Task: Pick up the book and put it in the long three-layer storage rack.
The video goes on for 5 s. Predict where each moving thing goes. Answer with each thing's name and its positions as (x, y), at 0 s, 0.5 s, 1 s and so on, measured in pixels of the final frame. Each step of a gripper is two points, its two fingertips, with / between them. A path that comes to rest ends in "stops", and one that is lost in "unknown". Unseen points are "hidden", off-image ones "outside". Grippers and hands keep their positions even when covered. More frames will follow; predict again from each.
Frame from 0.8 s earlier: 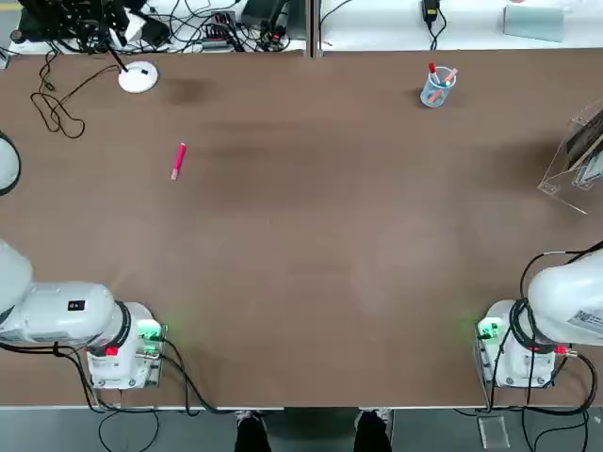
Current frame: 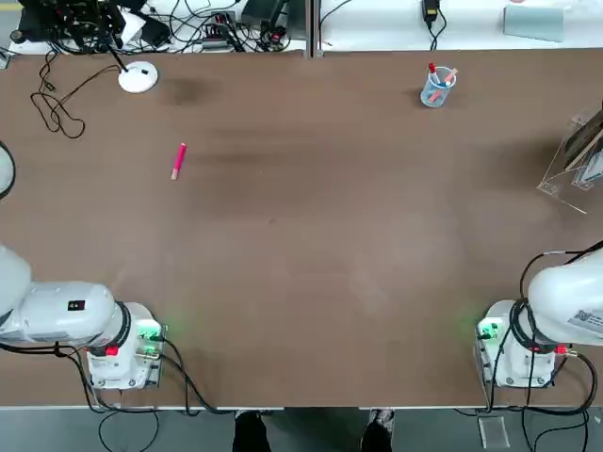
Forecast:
right gripper: outside outside outside outside outside (592, 113)/(601, 121) (594, 106)/(601, 114) (594, 102)/(601, 109) (574, 93)/(594, 99) (555, 84)/(585, 90) (534, 79)/(567, 82)

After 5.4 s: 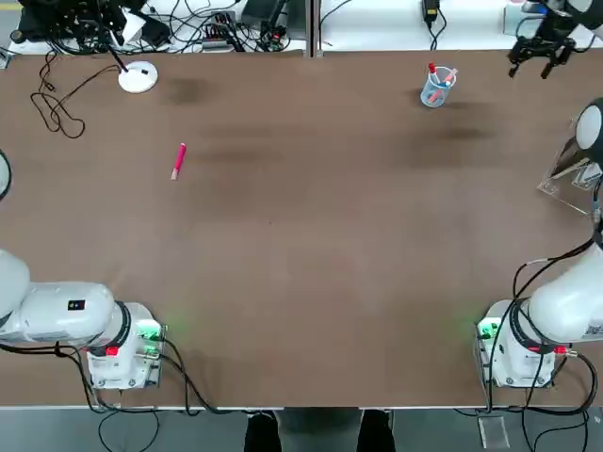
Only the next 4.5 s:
right gripper: (511, 76)/(544, 78) (499, 66)/(533, 65) (509, 52)/(546, 49) (519, 38)/(558, 33) (529, 24)/(571, 17) (527, 29)/(569, 23) (527, 31)/(569, 26) (529, 27)/(572, 22) stops

